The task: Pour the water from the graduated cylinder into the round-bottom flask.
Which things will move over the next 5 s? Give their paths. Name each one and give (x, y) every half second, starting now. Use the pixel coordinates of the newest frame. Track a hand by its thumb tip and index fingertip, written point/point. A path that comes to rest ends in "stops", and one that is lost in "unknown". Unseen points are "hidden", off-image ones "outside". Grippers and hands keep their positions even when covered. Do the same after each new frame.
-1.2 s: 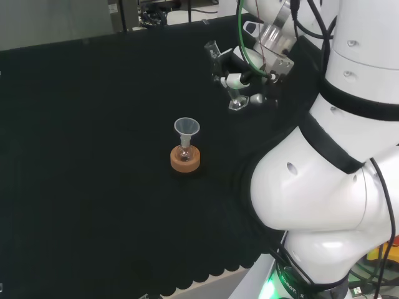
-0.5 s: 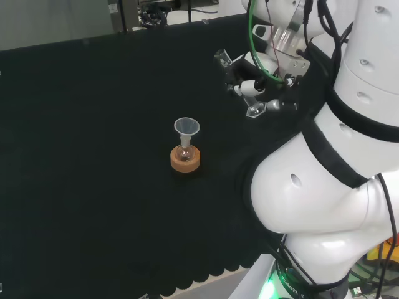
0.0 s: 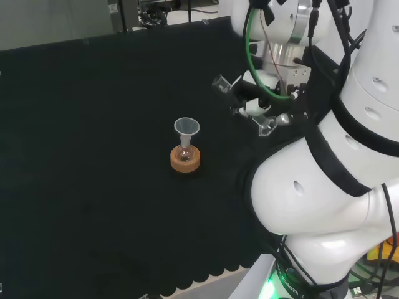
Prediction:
clear graduated cylinder: (243, 104) (241, 110) (239, 116) (237, 122) (237, 120) (237, 119) (237, 117) (236, 117) (235, 116) (234, 115) (233, 113)
white and black robot hand: (235, 111)/(231, 98) (234, 118)/(230, 106) (233, 125)/(228, 114) (231, 132)/(227, 123) (232, 131)/(227, 122) (232, 130)/(226, 121) (232, 129)/(226, 120) (230, 129)/(225, 121) (229, 129)/(223, 120) stops

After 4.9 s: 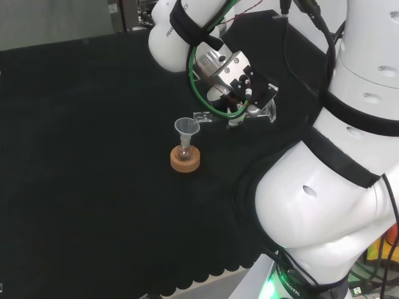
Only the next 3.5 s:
clear graduated cylinder: (233, 113) (233, 111) (232, 111) (231, 110) (227, 111) (222, 113) (224, 106) (228, 97)
white and black robot hand: (228, 127)/(222, 118) (228, 126)/(221, 117) (228, 125)/(220, 117) (227, 125)/(220, 117) (223, 126)/(216, 118) (219, 128)/(212, 120) (220, 120)/(213, 110) (221, 109)/(216, 98)

